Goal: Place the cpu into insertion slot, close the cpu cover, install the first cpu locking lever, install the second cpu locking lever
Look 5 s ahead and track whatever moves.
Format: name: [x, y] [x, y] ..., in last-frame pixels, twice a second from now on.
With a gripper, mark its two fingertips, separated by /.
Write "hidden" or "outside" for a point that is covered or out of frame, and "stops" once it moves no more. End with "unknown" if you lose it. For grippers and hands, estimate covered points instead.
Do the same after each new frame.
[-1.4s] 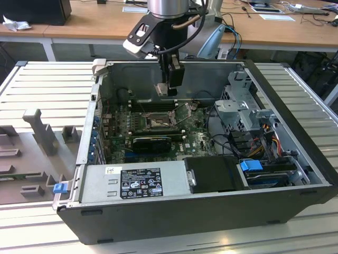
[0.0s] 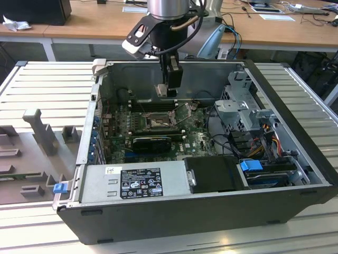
silver CPU chip: [164, 91] [164, 92] [164, 93] [165, 94] [165, 96] [164, 99] [164, 102] [164, 105] [163, 108] stops
gripper: [171, 97]/[167, 86] [171, 97]/[168, 86] [170, 98]/[168, 87] [170, 99]/[168, 88] [169, 103]/[168, 91] [169, 106]/[168, 95] [169, 108]/[167, 97] [168, 112]/[167, 101] [168, 115]/[167, 104] stops

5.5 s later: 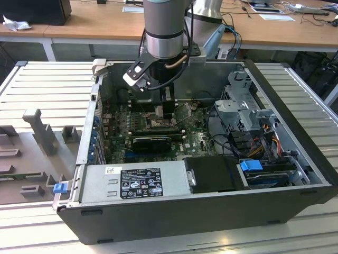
silver CPU chip: [163, 112] [162, 113] [162, 114] [161, 115] [160, 116] [159, 117] stops
gripper: [167, 119]/[166, 107] [167, 120]/[166, 109] [167, 120]/[166, 109] [166, 121]/[165, 110] [164, 123]/[163, 112] [162, 124]/[161, 113] stops

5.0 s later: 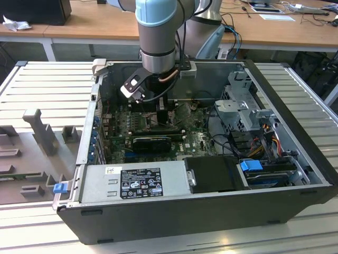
gripper: [162, 126]/[161, 113] [162, 124]/[161, 112] [162, 121]/[162, 115] [162, 118]/[162, 118] [162, 117]/[162, 117] [162, 116]/[162, 116] [163, 116]/[163, 116] [164, 115]/[164, 115] [164, 113]/[164, 113] [165, 112]/[165, 112] [167, 112]/[167, 112]

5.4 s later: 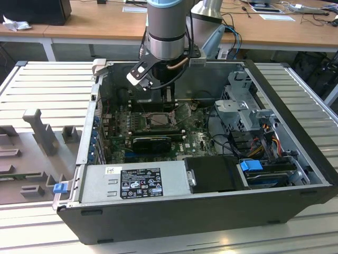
gripper: [167, 112]/[167, 111] [168, 111]/[168, 110] [169, 111]/[169, 110] [170, 110]/[170, 110] [171, 110]/[171, 110] [172, 110]/[172, 110] [174, 109]/[174, 109] [175, 109]/[175, 109] [176, 109]/[176, 108] stops

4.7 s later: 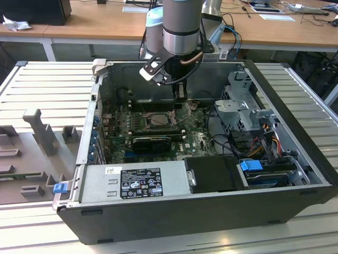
gripper: [177, 108]/[177, 108] [178, 108]/[178, 108] [179, 107]/[179, 107] [183, 107]/[183, 107] [188, 108]/[188, 107] [195, 108]/[195, 107] [197, 110]/[197, 110] [195, 111]/[195, 110] stops

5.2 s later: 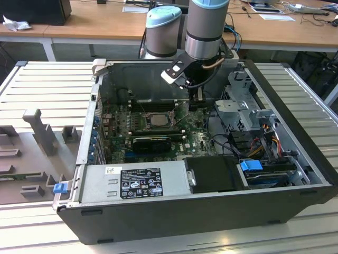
metal CPU socket cover: [181, 113] [181, 113] [180, 113] [180, 113] [180, 112] [178, 112] [177, 112] [175, 112] [173, 112] [169, 114] [164, 117]
gripper: [192, 111]/[192, 110] [192, 111]/[192, 110] [191, 111]/[191, 110] [191, 111]/[191, 110] [191, 111]/[191, 110] [191, 111]/[191, 110] [190, 111]/[190, 111] [187, 111]/[187, 111] [184, 111]/[184, 111] [179, 111]/[179, 111] [174, 111]/[174, 111]

